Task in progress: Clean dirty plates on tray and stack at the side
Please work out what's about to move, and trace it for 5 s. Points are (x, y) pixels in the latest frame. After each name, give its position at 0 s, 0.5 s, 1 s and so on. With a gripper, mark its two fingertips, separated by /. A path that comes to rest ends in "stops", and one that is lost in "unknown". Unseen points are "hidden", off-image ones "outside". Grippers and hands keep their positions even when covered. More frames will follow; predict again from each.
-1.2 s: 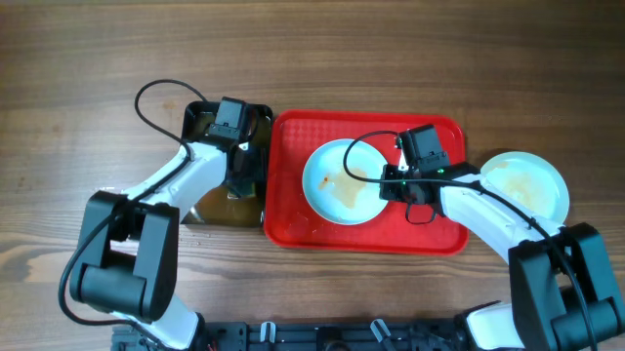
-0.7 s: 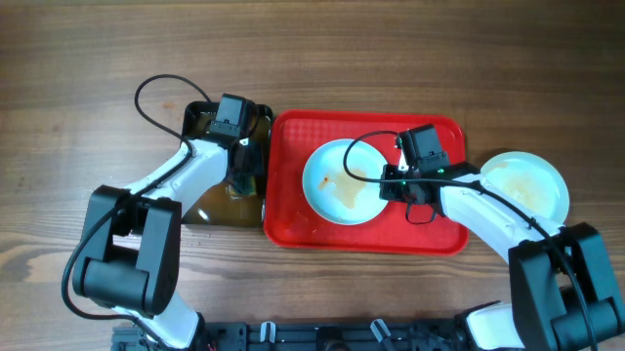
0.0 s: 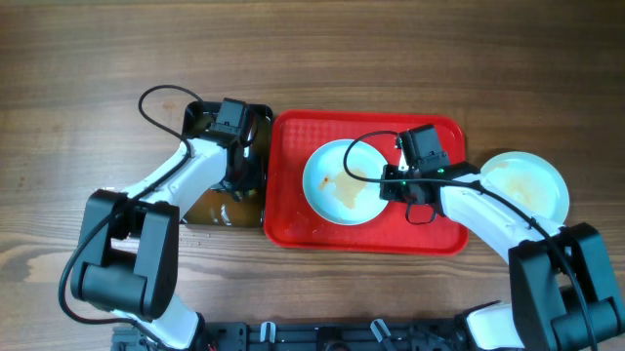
pale blue plate: (346, 181) (355, 178) (382, 167) (408, 157) (419, 141) (420, 136) (468, 149) (513, 169) (522, 192) stops
robot's left gripper: (245, 182)/(247, 182) (245, 195)/(246, 195) (233, 196)/(257, 194) (232, 196)/(259, 195) (233, 194)/(259, 193) (233, 193)/(259, 192) (232, 194)/(260, 192) (232, 193)/(260, 192) (214, 167)/(260, 160) (199, 190)/(248, 179) (181, 201)/(233, 195)
robot's right gripper: (390, 186)/(390, 186) (390, 187)/(391, 187) (399, 181)/(399, 182) (457, 154)/(458, 154) (462, 134)/(462, 134) (458, 119)/(458, 119) (501, 155)/(502, 155) (546, 207)/(553, 223) (459, 154)/(497, 172) (435, 179)/(484, 182) (449, 185)/(502, 184)

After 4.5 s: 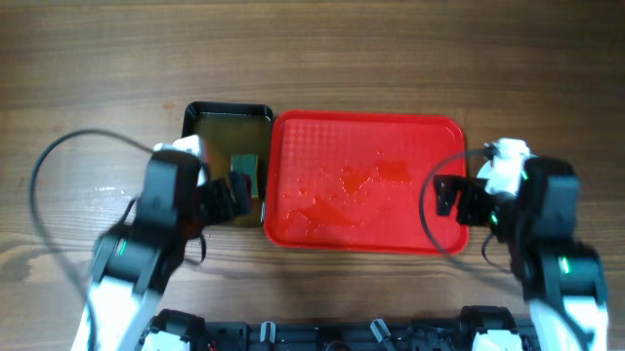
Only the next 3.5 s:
robot's left gripper: (197, 191)/(247, 181) (181, 202)/(233, 196) (181, 204)/(233, 197) (181, 204)/(233, 198) (181, 204)/(233, 198) (167, 201)/(219, 196) (167, 177)/(219, 182) (175, 184)/(225, 189)
robot's right gripper: (438, 179)/(487, 182) (449, 185)/(502, 184) (452, 196)/(513, 183) (425, 187)/(476, 175) stops

